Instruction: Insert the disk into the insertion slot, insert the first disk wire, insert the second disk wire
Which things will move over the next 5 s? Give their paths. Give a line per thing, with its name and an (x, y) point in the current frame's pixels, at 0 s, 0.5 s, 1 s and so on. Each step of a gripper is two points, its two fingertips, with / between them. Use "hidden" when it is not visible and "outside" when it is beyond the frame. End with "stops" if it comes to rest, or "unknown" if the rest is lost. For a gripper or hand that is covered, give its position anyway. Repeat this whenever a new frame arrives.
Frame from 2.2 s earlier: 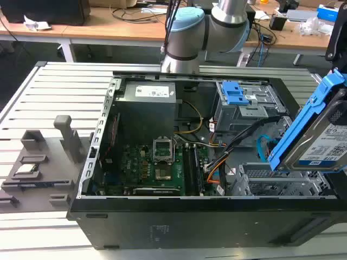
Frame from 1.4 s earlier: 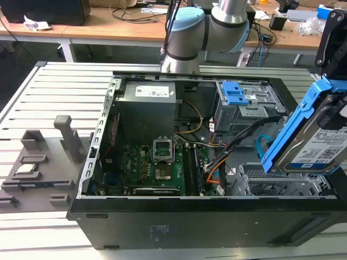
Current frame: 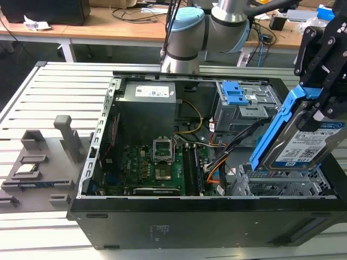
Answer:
hard disk in blue caddy: (304, 132) (300, 135) (297, 138) (294, 141) (291, 145) (288, 149) (286, 152) (284, 155) (281, 161) (277, 169) (273, 176)
black two-finger gripper: (306, 127)/(304, 118) (301, 131)/(299, 122) (297, 135)/(295, 126) (294, 139)/(292, 129) (291, 143)/(289, 134) (288, 147)/(286, 138) (285, 151)/(283, 142) (283, 154)/(281, 145) (282, 153)/(280, 144) (281, 152)/(278, 142) (280, 150)/(277, 140)

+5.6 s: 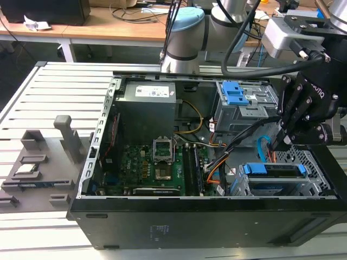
black two-finger gripper: (279, 148)/(275, 138) (279, 148)/(275, 138) (279, 148)/(275, 138) (283, 148)/(280, 137) (290, 146)/(286, 136) (296, 143)/(292, 134) (296, 142)/(292, 134) (291, 143)/(287, 135) (286, 144)/(283, 137) stops

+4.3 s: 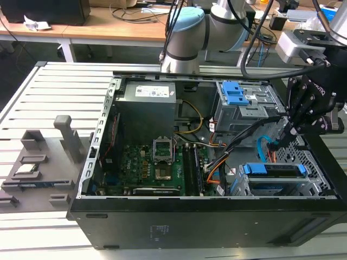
black two-finger gripper: (283, 145)/(280, 138) (284, 145)/(280, 137) (284, 146)/(280, 137) (284, 146)/(280, 137) (284, 148)/(279, 138) (283, 147)/(281, 140) (283, 146)/(281, 141) (283, 147)/(282, 142) (285, 150)/(283, 145) (287, 154)/(285, 149) (289, 160)/(287, 155)

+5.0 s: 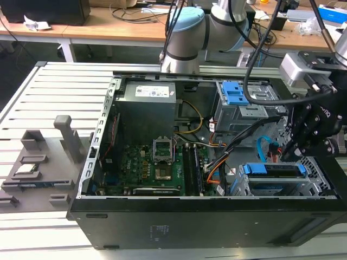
black two-finger gripper: (289, 160)/(287, 155) (290, 164)/(288, 159) (290, 165)/(288, 160) (290, 166)/(288, 161) stops

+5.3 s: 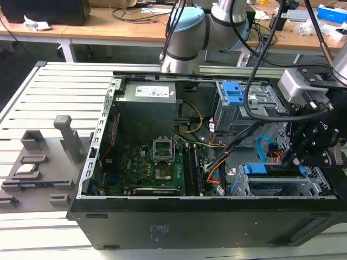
black two-finger gripper: (288, 168)/(287, 163) (292, 166)/(289, 158) (296, 160)/(293, 151) (300, 151)/(297, 141) (300, 151)/(297, 141) (300, 151)/(297, 141) (300, 151)/(297, 141) (300, 151)/(296, 142) (299, 153)/(295, 142) (289, 152)/(285, 142) (278, 151)/(274, 141)

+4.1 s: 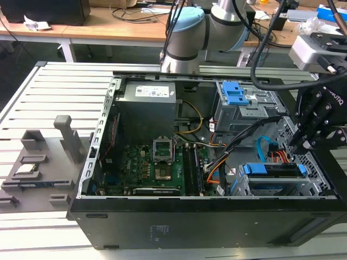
black two-finger gripper: (299, 153)/(294, 142) (287, 152)/(283, 142) (276, 151)/(272, 141) (273, 151)/(270, 143) (272, 151)/(270, 146) (272, 156)/(270, 151) (273, 159)/(271, 154) (274, 161)/(273, 156) (276, 163)/(274, 158) (277, 165)/(275, 160) (278, 166)/(276, 161)

